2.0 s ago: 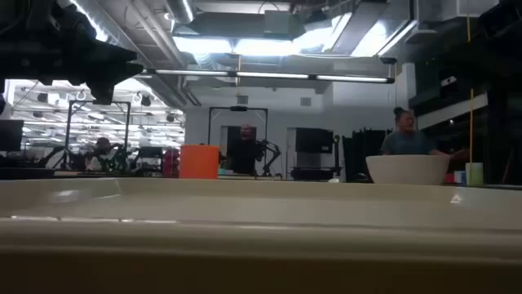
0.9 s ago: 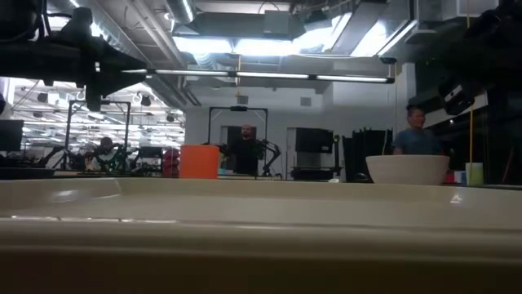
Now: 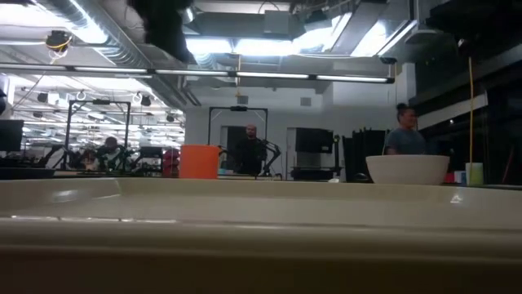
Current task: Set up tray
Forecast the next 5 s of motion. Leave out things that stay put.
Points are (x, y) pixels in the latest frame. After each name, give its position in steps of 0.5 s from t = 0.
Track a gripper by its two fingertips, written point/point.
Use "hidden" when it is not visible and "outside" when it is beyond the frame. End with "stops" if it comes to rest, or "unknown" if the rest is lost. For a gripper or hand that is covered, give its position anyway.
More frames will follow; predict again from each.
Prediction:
orange cup: (199, 163) (199, 163) (199, 163) (198, 163) (197, 163) hidden hidden (169, 2) (172, 51) (171, 102) (166, 133)
left gripper: (189, 64)/(196, 64) (197, 115)/(203, 109) (197, 140)/(202, 135) (202, 154)/(204, 153) (201, 160)/(202, 158) outside outside outside (171, 63)/(175, 60) (169, 79)/(172, 76) (164, 107)/(167, 104)
right gripper: (431, 10)/(426, 23) (434, 7)/(427, 22) (436, 14)/(429, 26) (436, 14)/(429, 26) (436, 14)/(429, 26) (436, 14)/(429, 26) (436, 15)/(429, 28) (436, 22)/(429, 35) (430, 33)/(424, 45) (424, 40)/(419, 51) (420, 41)/(415, 52)

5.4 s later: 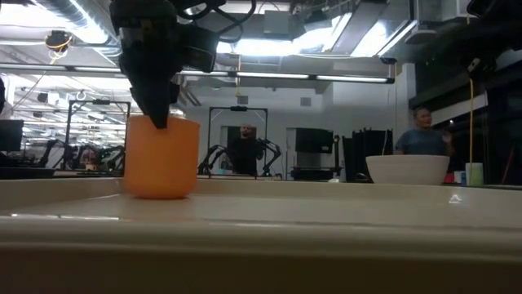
dark blue plate: (21, 174) (21, 174) (21, 174) (21, 174) (21, 174) (22, 174) (23, 174) hidden hidden hidden (126, 7)

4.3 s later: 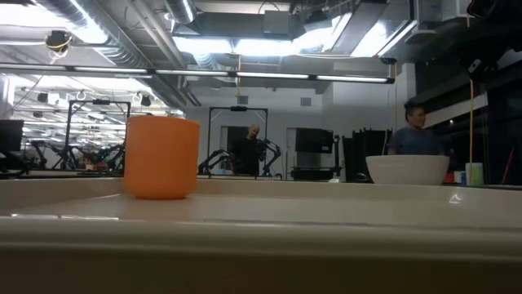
dark blue plate: hidden hidden (123, 15) (105, 59) (104, 99) (113, 135) (123, 172) (126, 186) stops
right gripper: (413, 42)/(408, 54) (413, 42)/(408, 54) (413, 42)/(408, 54) (414, 42)/(409, 54) (414, 42)/(409, 54) (414, 42)/(409, 54) (414, 42)/(409, 54) outside outside (405, 73)/(402, 68) (402, 106)/(398, 101)

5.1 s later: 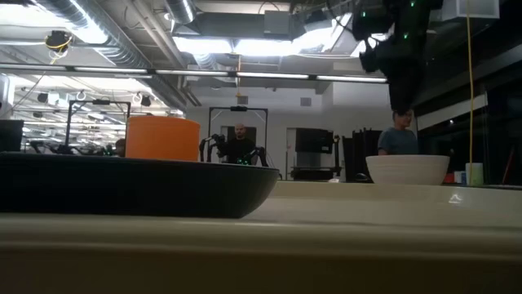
white ribbed bowl: (407, 170) (407, 170) (409, 170) (405, 157) (401, 77) (397, 5) hidden hidden hidden hidden (311, 4)
right gripper: (400, 117)/(397, 112) (409, 153)/(402, 149) (403, 164)/(399, 159) (394, 151)/(394, 147) outside outside outside outside outside outside outside

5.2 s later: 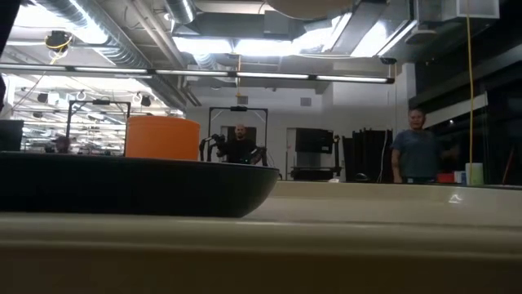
white ribbed bowl: (311, 4) (278, 4) (245, 4) (212, 4) (149, 49) (113, 94) (110, 106) stops
left gripper: outside outside outside outside outside outside (29, 19)/(69, 45) outside outside outside (151, 110)/(159, 106)

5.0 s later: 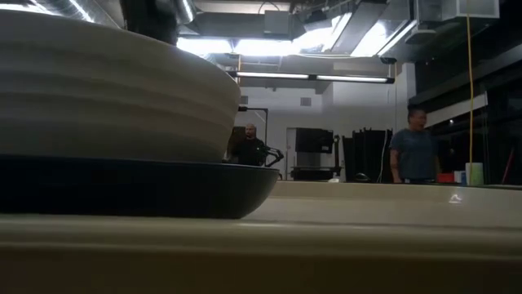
left gripper: (151, 110)/(159, 106) (117, 140)/(128, 136) (135, 163)/(144, 160) (140, 173)/(147, 171) (140, 175)/(145, 173) (142, 174)/(147, 172) (145, 173)/(150, 171) (145, 174)/(149, 173) (142, 175)/(146, 173) (139, 175)/(143, 173) (137, 175)/(141, 173)

